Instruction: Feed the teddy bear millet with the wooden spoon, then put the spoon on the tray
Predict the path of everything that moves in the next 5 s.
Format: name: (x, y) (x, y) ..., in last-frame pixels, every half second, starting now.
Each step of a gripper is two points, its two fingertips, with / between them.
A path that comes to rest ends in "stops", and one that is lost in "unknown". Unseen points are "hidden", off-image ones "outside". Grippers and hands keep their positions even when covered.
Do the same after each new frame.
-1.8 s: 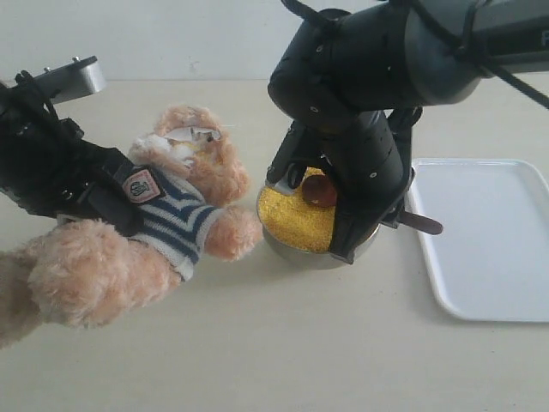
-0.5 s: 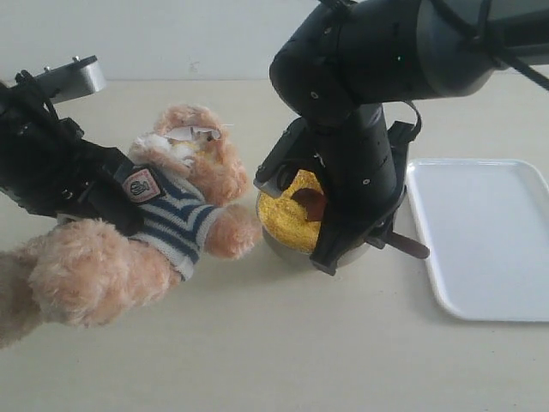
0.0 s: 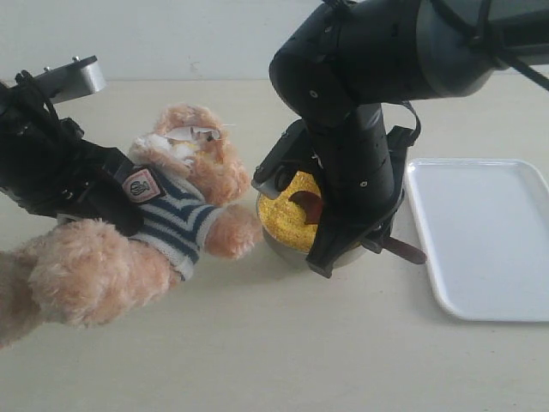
teddy bear in striped sweater: (134, 230) (134, 230) (134, 230) (137, 231) (142, 232) (148, 234) stops
dark wooden spoon: (353, 226) (354, 224) (365, 214) (331, 173) (294, 146) (265, 144) (264, 150) (277, 159) (283, 161) (275, 152) (268, 144)
robot's left gripper: (126, 228)/(146, 228) (126, 228)/(146, 228) (126, 228)/(146, 228) (130, 228)/(149, 228) (134, 233)/(153, 233) (151, 235)/(168, 234) stops
robot's right gripper: (375, 248)/(380, 239) (375, 244)/(381, 235) (385, 236)/(392, 228) (378, 219)/(386, 211) (299, 166)/(308, 159) (289, 170)/(298, 163) (284, 179)/(292, 170) (299, 170)/(305, 160) (312, 182)/(317, 171) (305, 170)/(310, 158) (294, 161)/(297, 148)

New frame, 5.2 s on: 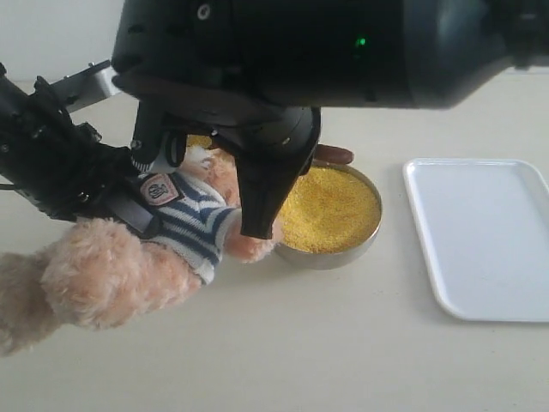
teddy bear in striped sweater: (144, 235) (143, 233) (146, 232) (146, 234) (146, 234) (147, 232) (148, 228) (149, 223) (139, 211) (113, 191) (107, 196)
dark wooden spoon: (266, 141) (271, 136) (271, 127) (273, 122) (282, 120) (323, 103) (384, 102) (446, 100) (485, 111) (491, 142) (512, 209)
robot's left gripper: (149, 232)/(167, 231) (148, 231)/(166, 230) (151, 230)/(169, 229) (151, 232)/(168, 231) (151, 232)/(168, 232) (151, 231)/(168, 230) (151, 230)/(169, 229) (152, 228)/(169, 228) (153, 213)/(170, 212) (112, 192)/(130, 188) (102, 197)/(120, 193)
robot's right gripper: (291, 158)/(293, 145) (300, 155)/(302, 142) (300, 144)/(301, 131) (300, 140)/(302, 127) (302, 139)/(304, 125) (347, 119)/(353, 107) (403, 127)/(411, 118) (467, 122)/(477, 115) (503, 125)/(514, 121) (501, 163)/(512, 160) (522, 235)/(533, 234)

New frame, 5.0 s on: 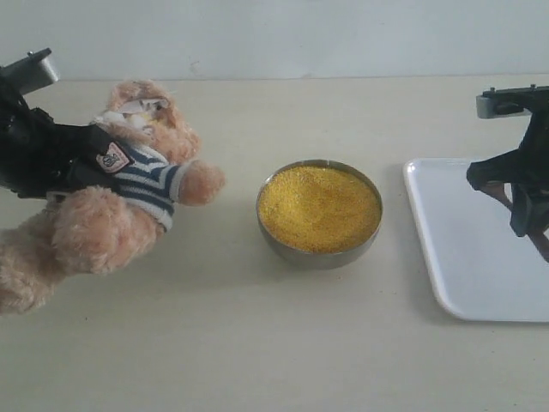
teddy bear in striped sweater: (107, 196) (112, 209) (115, 215) (118, 218) (120, 219) (120, 217) (119, 216) (113, 217) (102, 220) stops
dark wooden spoon: (512, 209) (498, 219) (489, 222) stops
robot's left gripper: (102, 197)/(120, 193) (108, 212)/(126, 208) (110, 215)/(127, 211) (111, 222)/(129, 219) (100, 225)/(140, 216) (93, 210)/(140, 200) (87, 195)/(135, 185) (65, 142)/(109, 135) (35, 81)/(39, 80) outside outside
robot's right gripper: (522, 235)/(533, 234) (505, 244)/(515, 243) (494, 253)/(504, 252) (484, 252)/(502, 250) (478, 248)/(504, 245) (471, 247)/(511, 244) (475, 219)/(517, 216) (487, 162)/(509, 162) (478, 18)/(479, 18) outside outside

